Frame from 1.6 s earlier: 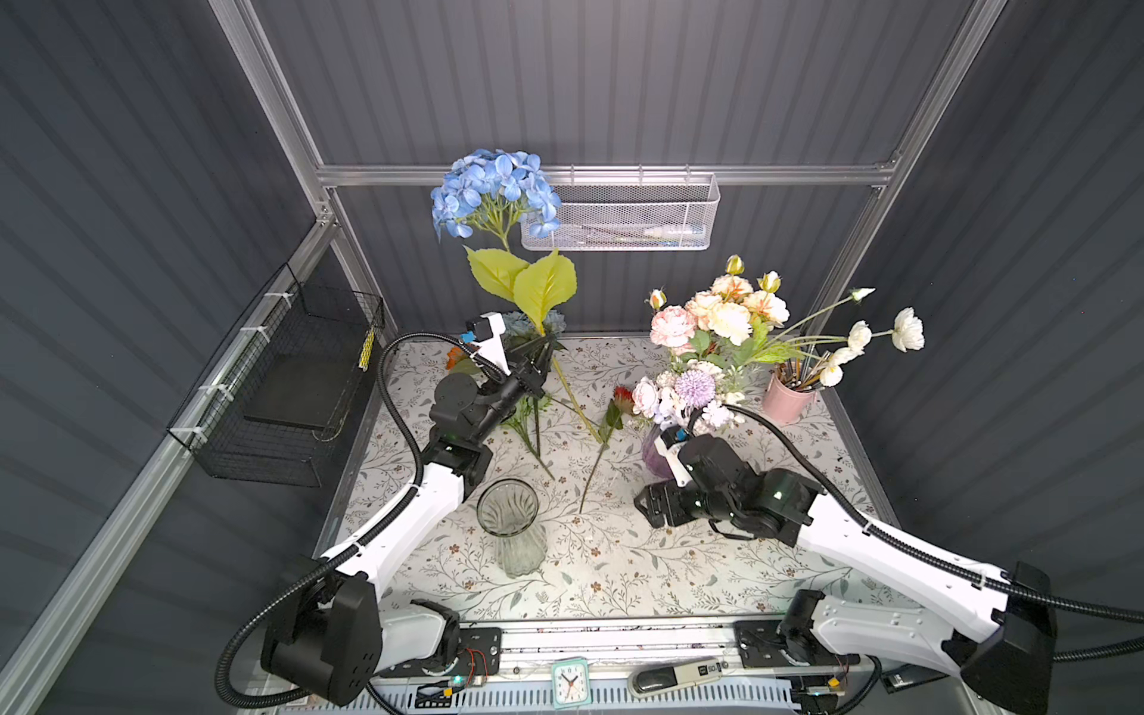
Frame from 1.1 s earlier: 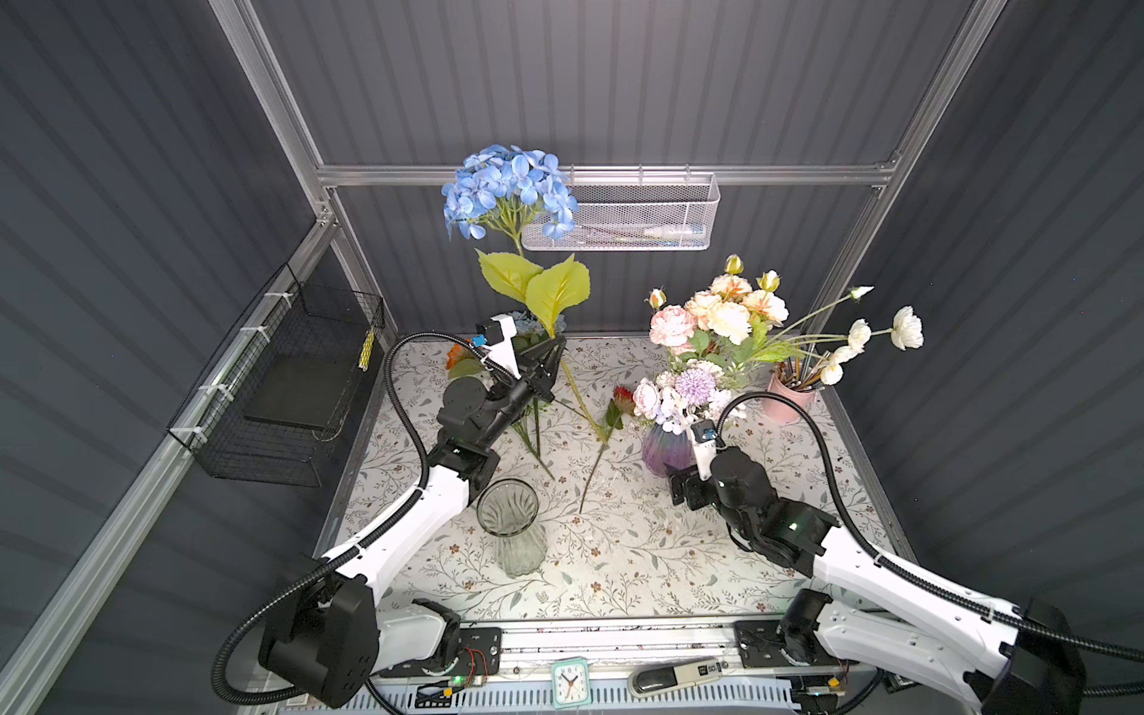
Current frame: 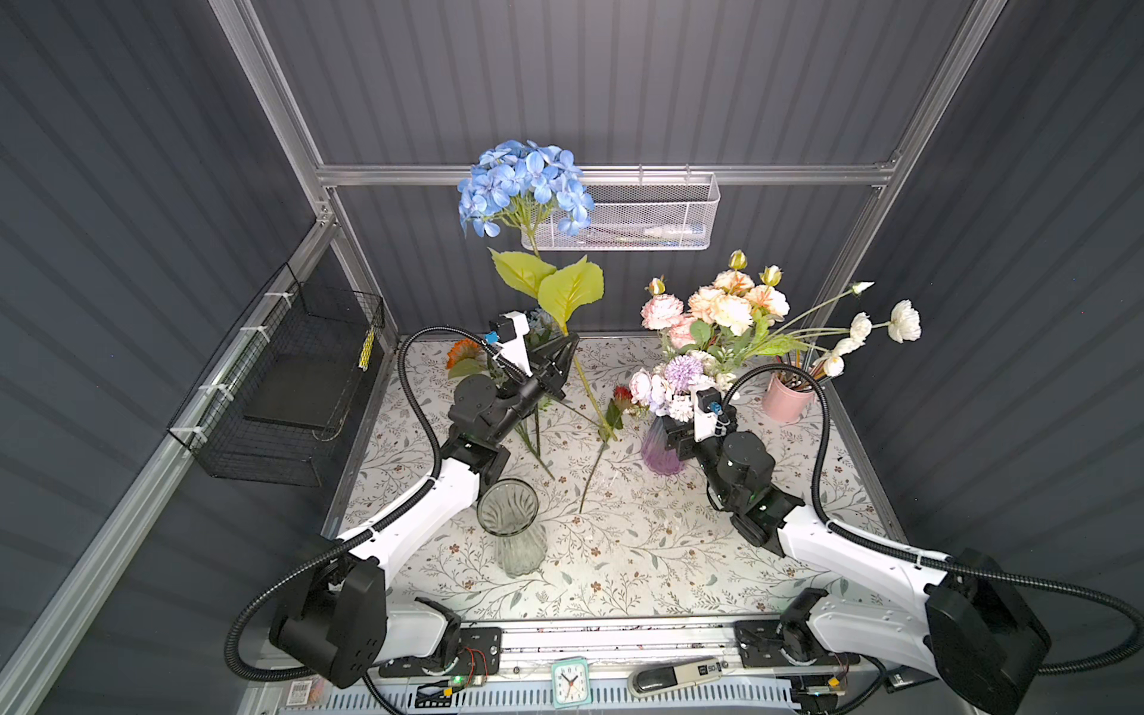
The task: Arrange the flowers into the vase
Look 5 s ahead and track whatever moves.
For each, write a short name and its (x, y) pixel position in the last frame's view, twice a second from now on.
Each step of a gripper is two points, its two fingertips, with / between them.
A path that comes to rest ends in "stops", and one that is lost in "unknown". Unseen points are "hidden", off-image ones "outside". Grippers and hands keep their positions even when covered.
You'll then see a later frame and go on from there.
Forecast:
blue hydrangea stem: (538, 240) (540, 224) (552, 213) (602, 225) (644, 254) (658, 296) (648, 319) stops
robot's left gripper: (575, 335)/(578, 336) (584, 331)/(587, 332) (595, 308)/(598, 309) (632, 314)/(635, 316) (664, 344)/(667, 346) (662, 364)/(666, 367) (647, 366)/(673, 382) (628, 394)/(665, 418) (599, 389)/(639, 403) stops
robot's right gripper: (662, 407)/(703, 395) (673, 390)/(702, 383) (692, 380)/(722, 376) (696, 383)/(724, 381) (697, 388)/(726, 386) (700, 392)/(729, 391) (705, 395)/(734, 395) (700, 402)/(737, 402) (681, 440)/(721, 435) (654, 440)/(695, 428) (652, 412)/(689, 403)

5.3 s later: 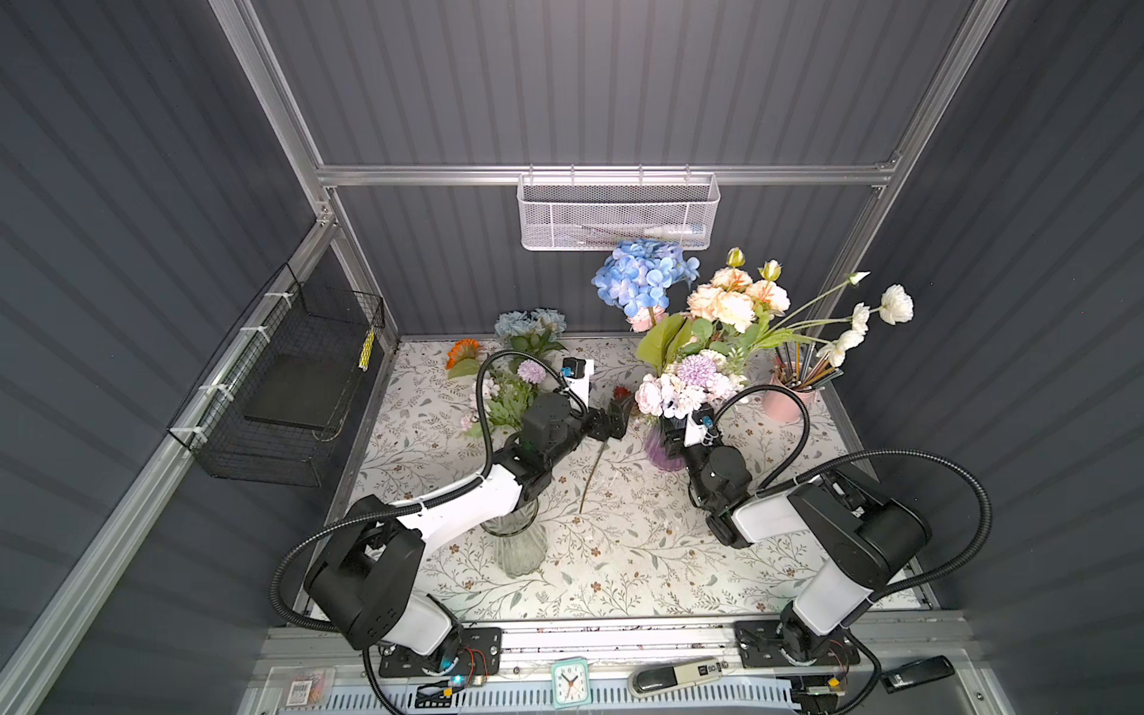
blue hydrangea stem: (651, 313) (699, 275) (704, 263) stops
purple glass vase: (669, 438) (699, 408) (704, 386) stops
pink, peach and white bouquet: (726, 340) (767, 316) (767, 304) stops
clear ribbed glass vase: (513, 527) (513, 527) (513, 527) (513, 527) (513, 527) (513, 527) (511, 526) (509, 524) (567, 477) (645, 452) (646, 447)
robot's left gripper: (591, 384)/(632, 395) (539, 375)/(585, 381) (509, 381)/(555, 382) (505, 379)/(551, 378) (480, 383)/(521, 372) (471, 395)/(510, 379) (474, 403)/(512, 388) (475, 404)/(513, 389) (472, 405)/(511, 390) (477, 407)/(517, 393) (504, 411)/(538, 406)
robot's right gripper: (661, 407)/(690, 401) (693, 374)/(722, 374) (691, 354)/(727, 354) (679, 381)/(722, 378) (604, 477)/(636, 446) (534, 533)/(551, 485) (495, 543)/(508, 492) (487, 533)/(498, 497) (544, 477)/(562, 448) (620, 443)/(646, 425) (623, 436)/(650, 421)

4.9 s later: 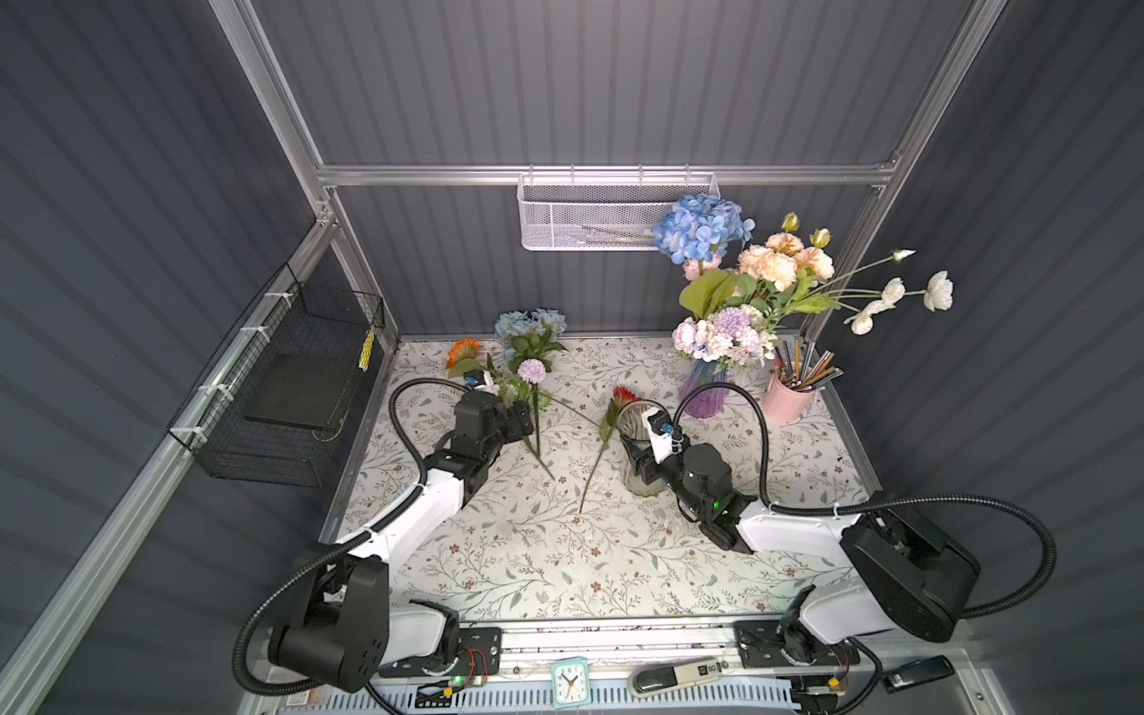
dusty blue rose bunch: (531, 357) (531, 357) (531, 357) (519, 366) (542, 372) (540, 378) (539, 383) (542, 384) (542, 384) (560, 356) (592, 309)
orange flower stem: (490, 370) (490, 370) (490, 370) (485, 375) (472, 388) stops
pink and lilac flower sprig: (509, 406) (509, 406) (515, 407) (505, 417) (515, 427) stops
robot's left gripper: (493, 414)/(528, 405) (520, 410)/(547, 407) (527, 425)/(550, 424) (530, 431)/(533, 430) (532, 445)/(535, 445) (551, 435)/(554, 435) (502, 443)/(538, 438) (527, 445)/(551, 442) (536, 466)/(551, 463) (567, 450)/(569, 449) (579, 409)/(581, 409)
robot's right gripper: (621, 436)/(648, 420) (628, 438)/(669, 416) (652, 458)/(694, 436) (675, 446)/(722, 425) (682, 418)/(733, 399) (674, 403)/(725, 380) (665, 403)/(714, 378) stops

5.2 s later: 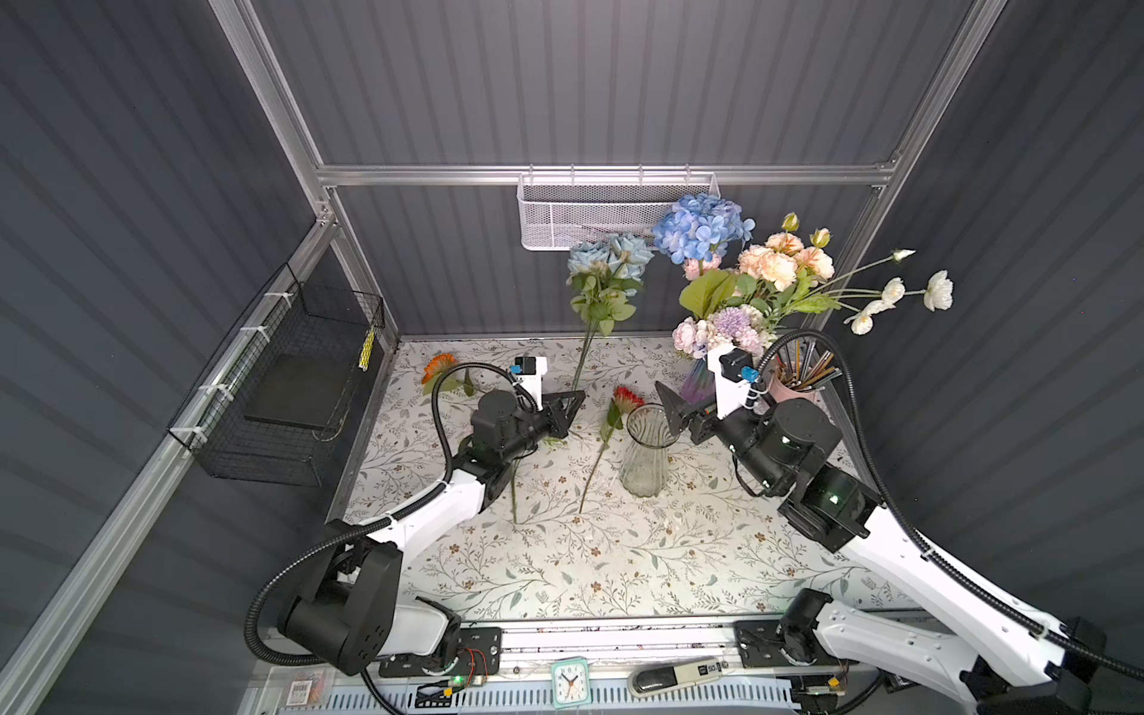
dusty blue rose bunch: (604, 290) (608, 251) (615, 252) (601, 254) (645, 272) (656, 265) (697, 263) (660, 327) (635, 357) (631, 363) (631, 365)
robot's left gripper: (583, 394)/(585, 394) (588, 382)/(589, 383) (593, 393)/(595, 394) (594, 398)/(596, 399) (604, 409)/(606, 411) (586, 393)/(616, 414) (553, 390)/(584, 393) (557, 397)/(587, 398) (567, 414)/(598, 419) (579, 442)/(603, 449) (588, 466)/(605, 473)
robot's right gripper: (656, 383)/(703, 358) (595, 371)/(629, 352) (584, 350)/(601, 342) (589, 341)/(591, 341) (591, 341)/(596, 339) (612, 344)/(613, 344) (661, 329)/(663, 329) (643, 389)/(645, 388) (635, 405)/(649, 398) (641, 416)/(672, 400) (688, 397)/(740, 386)

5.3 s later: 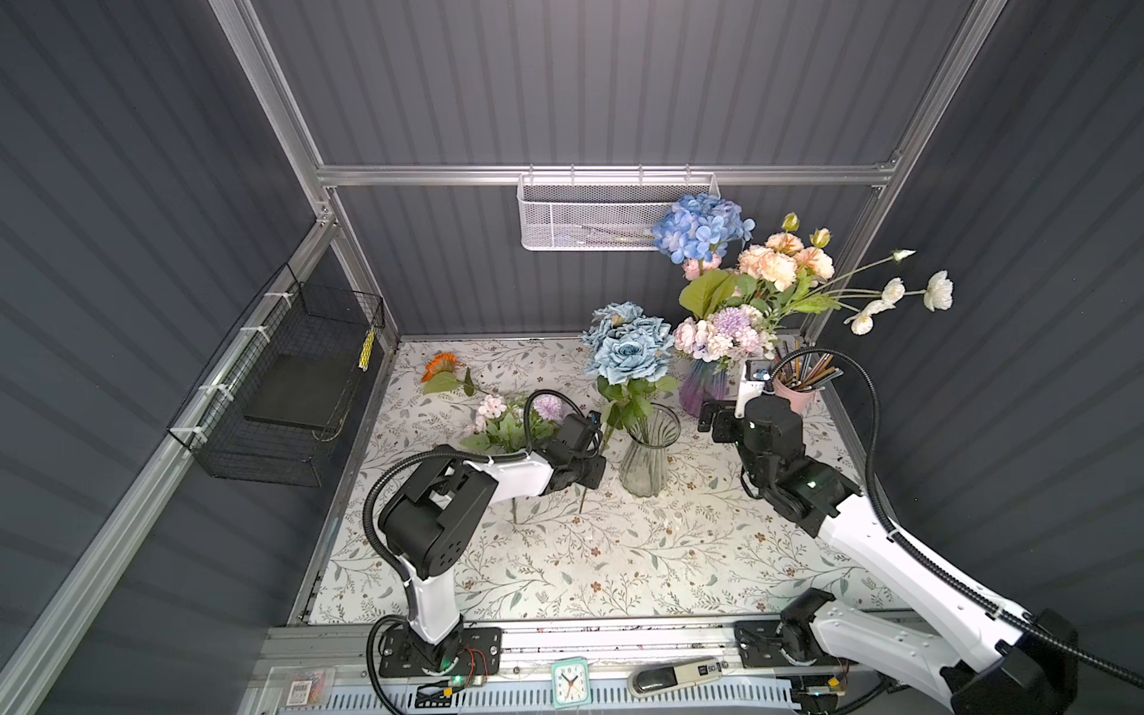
red flower stem: (611, 427) (609, 427) (580, 384) (540, 330) (577, 319) (633, 325) (655, 322) (679, 324) (704, 327) (724, 325) (695, 359)
robot's left gripper: (589, 463)/(604, 469) (598, 455)/(599, 456) (587, 420)/(588, 420) (522, 370)/(524, 370) (585, 371)/(586, 372) (623, 378)/(624, 379) (642, 380)/(643, 381) (639, 366)/(658, 396) (585, 376)/(623, 398) (599, 383)/(638, 401) (594, 372)/(635, 386)
robot's right gripper: (705, 392)/(757, 392) (706, 388)/(758, 391) (706, 384)/(757, 387) (693, 367)/(740, 365) (658, 352)/(685, 338) (633, 370)/(646, 358) (635, 373)/(641, 363) (639, 368)/(639, 367) (672, 389)/(673, 388) (695, 356)/(697, 355) (668, 395)/(670, 394)

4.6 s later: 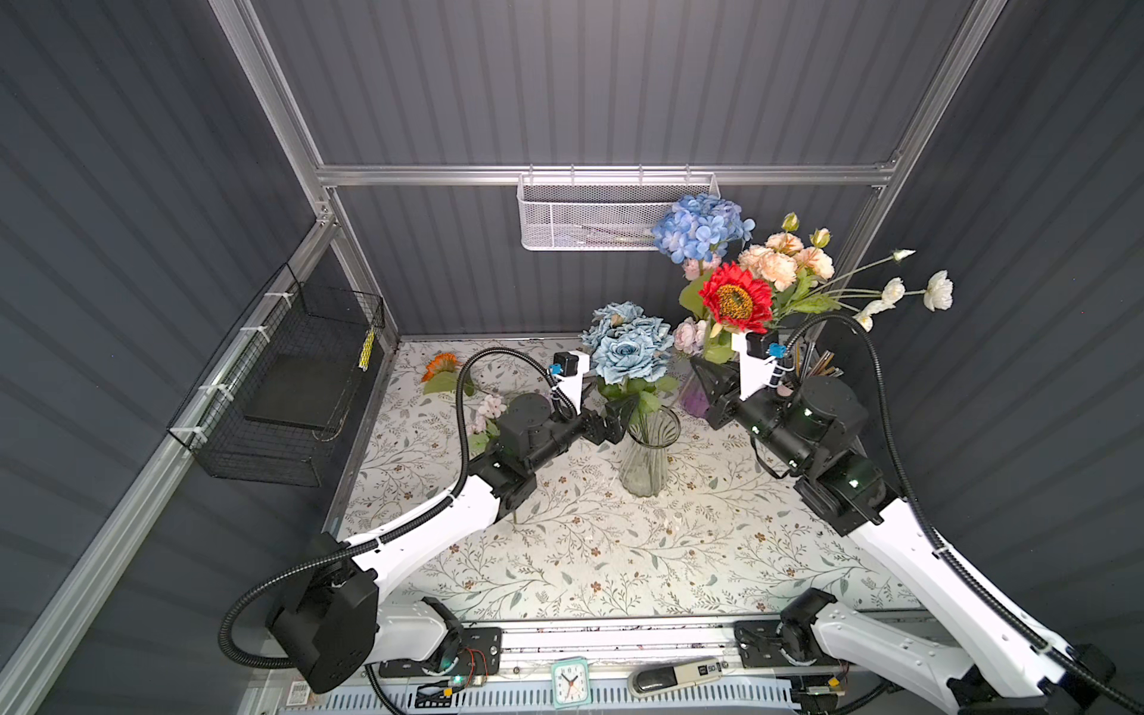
red flower stem: (726, 324) (690, 364) (676, 383) (681, 393) (670, 420) stops
orange flower stem: (467, 386) (467, 386) (467, 386) (467, 386) (467, 386) (467, 386) (480, 365) (502, 331) (524, 297) (508, 302) (463, 307)
pink and lilac flower sprig: (515, 436) (515, 436) (515, 436) (515, 436) (515, 436) (515, 436) (527, 431) (547, 422) (567, 413) stops
robot's left gripper: (599, 379)/(638, 397) (593, 372)/(634, 385) (591, 377)/(633, 388) (590, 388)/(631, 398) (583, 397)/(626, 408) (527, 427)/(567, 424) (549, 446)/(573, 425) (583, 420)/(583, 420) (596, 396)/(597, 396) (560, 435)/(562, 435) (541, 440)/(542, 440)
robot's right gripper: (692, 359)/(694, 358) (666, 401)/(667, 400) (653, 418)/(662, 414) (656, 436)/(680, 424) (679, 456)/(710, 441) (692, 427)/(733, 407) (690, 415)/(734, 398) (713, 414)/(760, 400) (699, 407)/(746, 391) (693, 401)/(737, 384) (632, 375)/(662, 357)

